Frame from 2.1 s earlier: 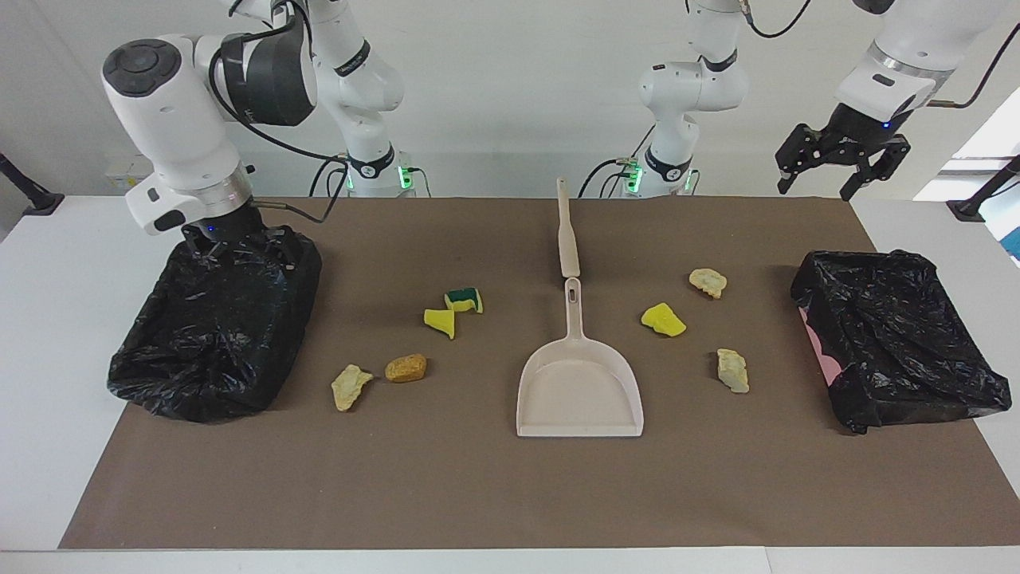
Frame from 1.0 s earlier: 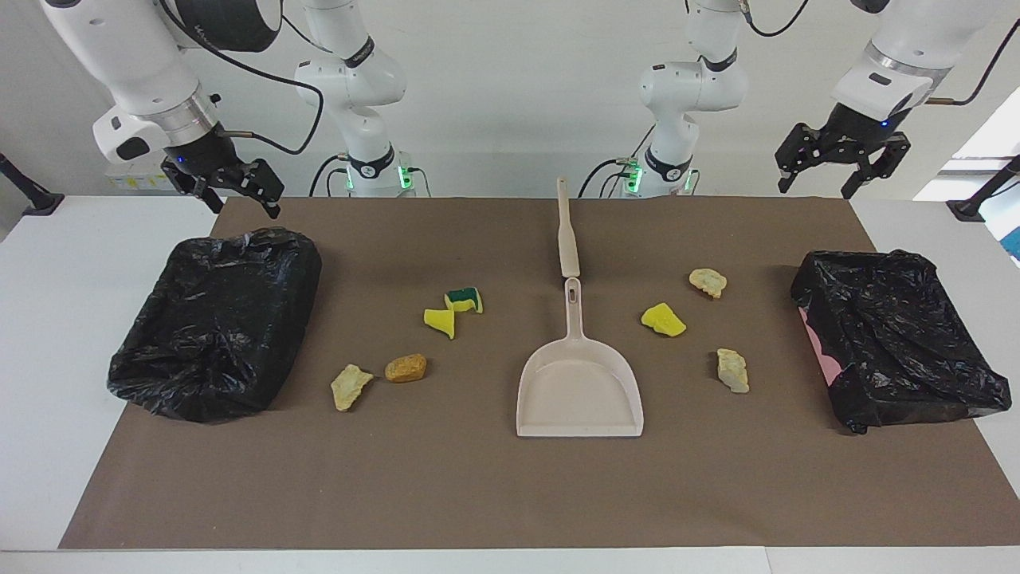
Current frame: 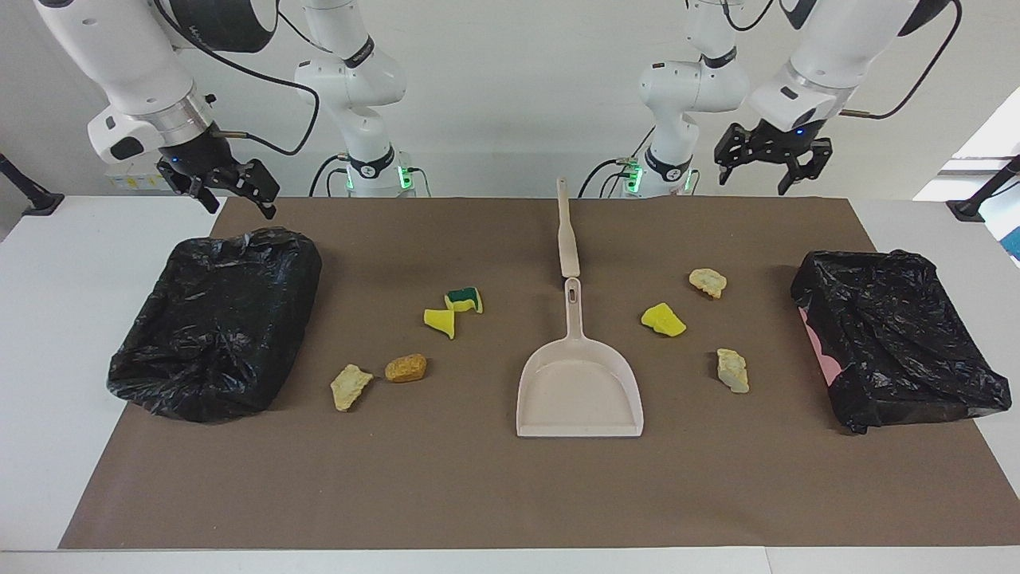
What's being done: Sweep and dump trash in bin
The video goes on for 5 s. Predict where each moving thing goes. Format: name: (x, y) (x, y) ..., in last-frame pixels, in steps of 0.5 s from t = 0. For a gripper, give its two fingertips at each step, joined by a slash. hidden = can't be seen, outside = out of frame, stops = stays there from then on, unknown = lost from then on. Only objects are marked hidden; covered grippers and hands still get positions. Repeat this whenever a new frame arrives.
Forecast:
beige dustpan: (579, 378) (579, 378) (579, 378) (579, 378) (579, 378) (579, 378) (579, 378) (574, 373) (569, 361) (587, 350) (585, 332)
beige hand brush: (567, 233) (567, 233) (567, 233) (567, 233) (567, 233) (567, 233) hidden hidden (669, 231) (710, 236) (716, 249)
robot's left gripper: (717, 184)/(771, 193) (623, 198)/(670, 204) (585, 201)/(627, 205) (559, 204)/(598, 206) (550, 203)/(587, 206) (546, 201)/(572, 203) (559, 201)/(569, 202) (591, 189)/(602, 189) (656, 191)/(667, 188) (688, 197)/(699, 192) (680, 219)/(689, 213)
robot's right gripper: (217, 210)/(269, 215) (230, 212)/(284, 215) (292, 254)/(346, 255) (381, 291)/(432, 292) (466, 300)/(515, 300) (533, 319)/(580, 323) (553, 326)/(595, 330) (564, 327)/(580, 328) (557, 305)/(573, 305) (554, 299)/(568, 294) (535, 302)/(544, 291)

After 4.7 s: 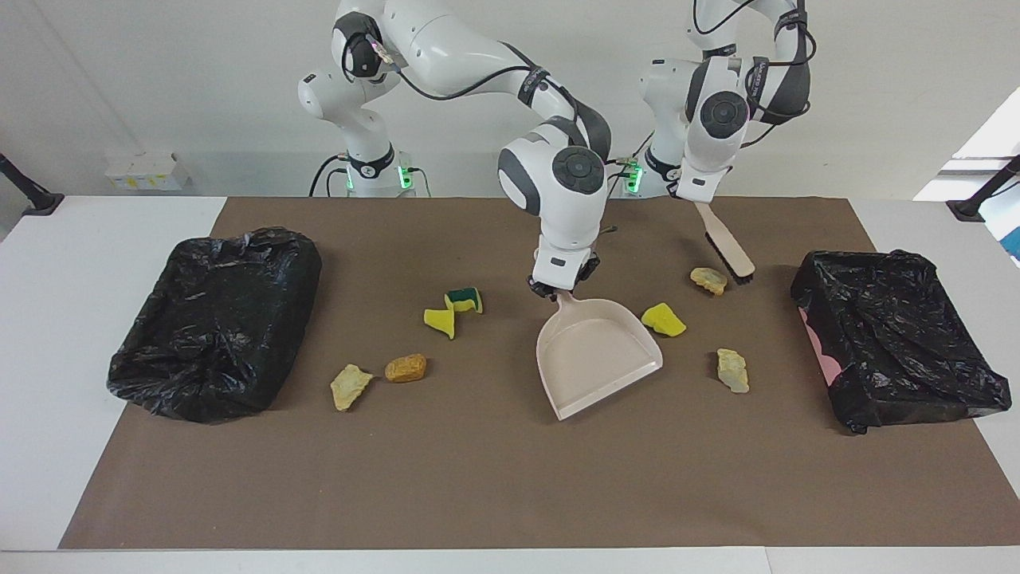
beige dustpan: (593, 348) (580, 323) (568, 315) stops
beige hand brush: (720, 236) (714, 256) (707, 279) (694, 296) (632, 290) (667, 303) (735, 330) (779, 364) (758, 362) (685, 339) (644, 324)
yellow sponge chunk: (663, 319) (663, 319) (663, 319) (654, 324) (587, 318) (565, 319) stops
small croissant: (708, 282) (706, 284) (693, 296) (676, 312) (610, 307) (590, 307) stops
pale bread piece: (732, 370) (732, 370) (732, 370) (733, 370) (733, 370) (733, 370) (733, 370) (733, 370) (723, 365) (662, 338) (627, 323)
robot's left gripper: (688, 203)/(698, 197) (673, 229)/(682, 223) (664, 258)/(674, 254) (654, 262)/(665, 260) (607, 247)/(618, 247) (636, 243)/(648, 244) (724, 278)/(737, 278) (772, 317)/(786, 317) (761, 314)/(774, 316) (688, 293)/(699, 297) (632, 267)/(643, 271)
robot's right gripper: (549, 301)/(562, 293) (527, 303)/(533, 291) (521, 299)/(522, 286) (530, 298)/(531, 286) (530, 301)/(531, 289) (525, 308)/(526, 295) stops

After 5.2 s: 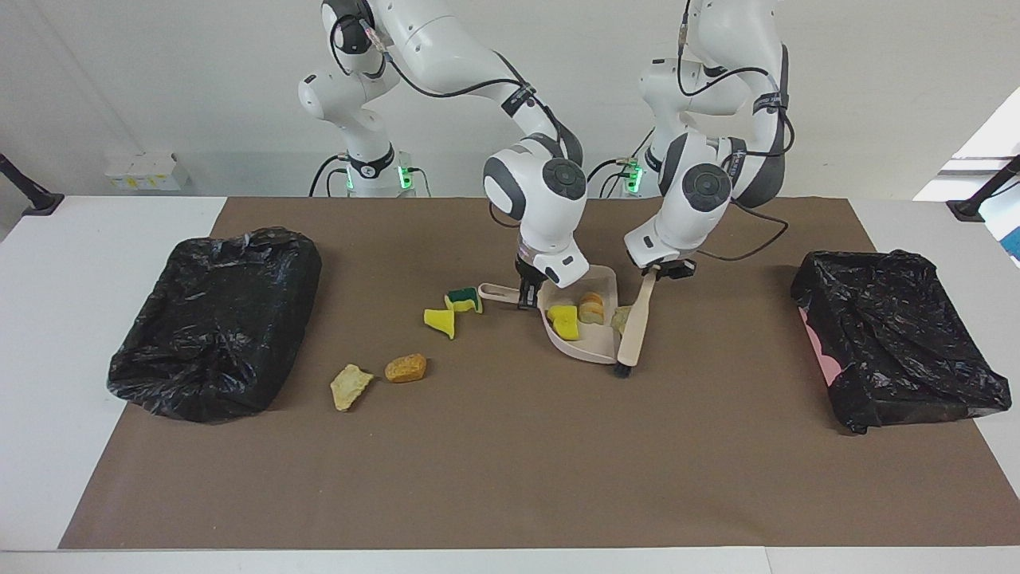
beige dustpan: (571, 311) (569, 310) (547, 316) (488, 318) (402, 315) (292, 310) (212, 286) (173, 270) (175, 259) (141, 247) (175, 251)
beige hand brush: (636, 320) (629, 300) (646, 279) (610, 238) (579, 220) (573, 218) stops
yellow sponge chunk: (563, 320) (564, 316) (540, 323) (479, 325) (394, 324) (286, 319) (204, 294) (171, 278) (198, 276) (214, 291) (206, 297)
small croissant: (590, 306) (576, 295) (549, 297) (492, 297) (412, 292) (309, 288) (233, 265) (200, 251) (226, 249) (228, 268) (229, 271)
pale bread piece: (623, 320) (603, 311) (579, 317) (522, 316) (439, 313) (331, 311) (253, 292) (214, 281) (236, 281) (261, 281) (263, 281)
robot's left gripper: (621, 257)/(632, 260) (636, 239)/(648, 242) (633, 228)/(644, 227) (593, 199)/(604, 198) (566, 185)/(576, 184) (559, 182)/(570, 182) (556, 184)/(572, 184) (548, 216)/(586, 216) (603, 241)/(648, 245) (708, 203)/(762, 213) (766, 167)/(826, 175)
robot's right gripper: (521, 309)/(521, 297) (518, 310)/(519, 297) (487, 320)/(489, 306) (430, 318)/(433, 303) (342, 317)/(346, 302) (230, 314)/(235, 298) (120, 271)/(129, 256) (96, 247)/(105, 232) (90, 225)/(98, 211) (66, 213)/(75, 199) (95, 223)/(105, 210)

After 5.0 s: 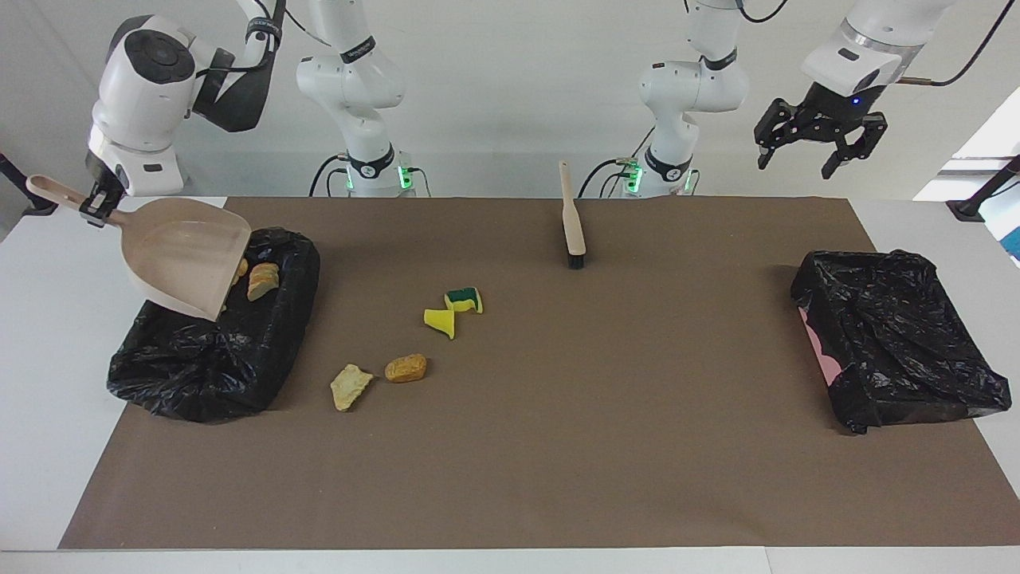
beige dustpan: (171, 250) (272, 267) (340, 279) (412, 305) (490, 334) (534, 349) (563, 352) stops
robot's left gripper: (766, 167)/(825, 175) (781, 170)/(840, 177) (790, 171)/(848, 176) (797, 170)/(857, 174) (795, 180)/(853, 186) (794, 179)/(853, 185) (799, 179)/(858, 184) (797, 179)/(857, 184) (797, 179)/(857, 184) (798, 179)/(858, 184) (778, 180)/(837, 187)
robot's right gripper: (92, 222)/(102, 209) (195, 249)/(203, 236) (308, 269)/(318, 257) (401, 276)/(414, 268) (471, 285)/(486, 282) (535, 302)/(550, 302) (547, 300)/(575, 300) (527, 261)/(570, 259) (547, 228)/(586, 226) (549, 202)/(586, 200) (552, 204)/(580, 203)

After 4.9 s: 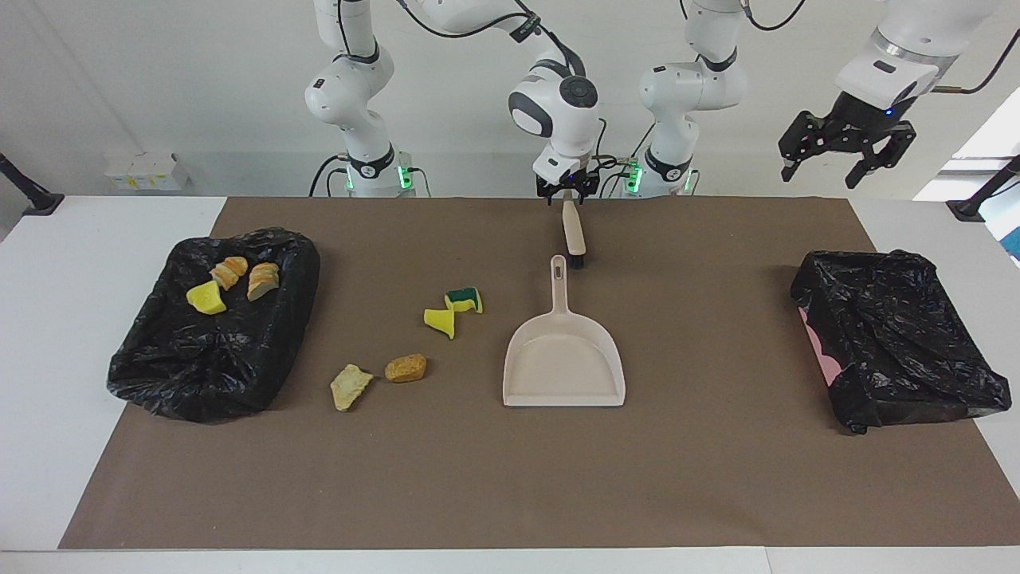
beige dustpan: (563, 352) (563, 352) (563, 352) (563, 352) (563, 352) (566, 355) (573, 360) (565, 351) (560, 325) (562, 305) (563, 298)
beige hand brush: (571, 218) (572, 218) (554, 213) (541, 213) (505, 229) (398, 293) (313, 359) (330, 363) (369, 344) (418, 329) (453, 318)
pale bread piece: (349, 386) (349, 386) (349, 386) (349, 386) (349, 386) (349, 386) (349, 386) (358, 383) (392, 358) (440, 343) (475, 335)
brown bread roll: (405, 368) (405, 368) (405, 368) (405, 368) (405, 368) (405, 368) (405, 368) (405, 368) (419, 358) (459, 350) (493, 348)
small yellow sponge wedge: (440, 322) (440, 322) (440, 322) (440, 322) (440, 322) (440, 322) (440, 322) (440, 322) (440, 322) (456, 313) (475, 304)
robot's left gripper: (788, 179)/(848, 185) (695, 206)/(750, 215) (615, 239)/(665, 245) (561, 266)/(605, 272) (541, 290)/(583, 294) (551, 293)/(567, 294) (570, 298)/(584, 300) (599, 282)/(611, 289) (616, 281)/(623, 292) (623, 274)/(628, 286) (623, 274)/(628, 285)
robot's right gripper: (552, 204)/(581, 203) (566, 194)/(576, 194) (554, 185)/(563, 186) (499, 196)/(509, 198) (435, 234)/(446, 236) (347, 282)/(359, 282) (306, 326)/(319, 325) (339, 324)/(351, 323) (372, 303)/(383, 302) (423, 290)/(434, 290) (486, 273)/(497, 272)

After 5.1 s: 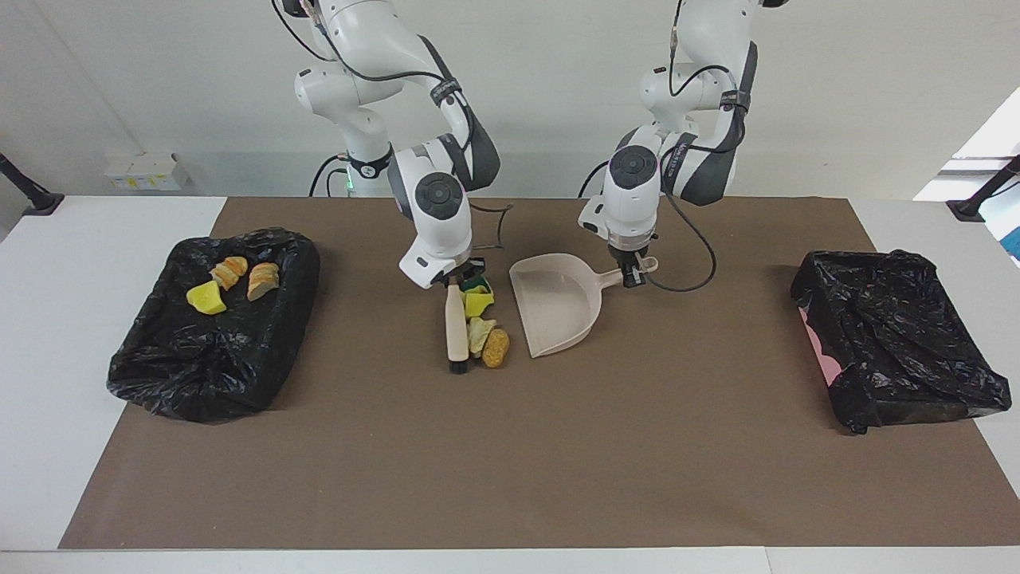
beige dustpan: (563, 298) (564, 302) (564, 303) (560, 298) (557, 294) (556, 293) (561, 295) (635, 312) (744, 307) (808, 305) (899, 304)
beige hand brush: (456, 317) (520, 286) (486, 277) (442, 274) (481, 268) (527, 265) (496, 268) (500, 263) (544, 245) (560, 243) (561, 247)
pale bread piece: (478, 335) (548, 309) (568, 301) (562, 298) (559, 294) (564, 295) (567, 295) (642, 314) (749, 308) (813, 306) (902, 300)
brown bread roll: (496, 348) (548, 339) (564, 336) (560, 332) (557, 326) (556, 325) (561, 327) (635, 347) (749, 341) (816, 339) (908, 335)
small yellow sponge wedge: (477, 303) (539, 285) (556, 282) (550, 280) (551, 275) (566, 276) (567, 276) (640, 291) (746, 287) (805, 284) (890, 279)
green and yellow sponge: (475, 289) (475, 287) (475, 287) (473, 283) (508, 279) (545, 271) (547, 274) (618, 290) (717, 284) (774, 283) (855, 284)
robot's left gripper: (623, 274)/(628, 285) (623, 274)/(630, 284) (623, 273)/(630, 284) (618, 267)/(624, 277) (616, 264)/(622, 274) (616, 265)/(622, 275) (634, 270)/(639, 281) (704, 285)/(711, 297) (814, 285)/(823, 297) (937, 270)/(951, 281) outside
robot's right gripper: (491, 271)/(502, 269) (520, 246)/(530, 242) (463, 244)/(473, 242) (438, 239)/(448, 240) (475, 242)/(485, 243) (517, 231)/(527, 230) (476, 241)/(487, 240) (491, 233)/(502, 233) (542, 214)/(553, 213) (552, 223)/(562, 223) (544, 223)/(580, 221)

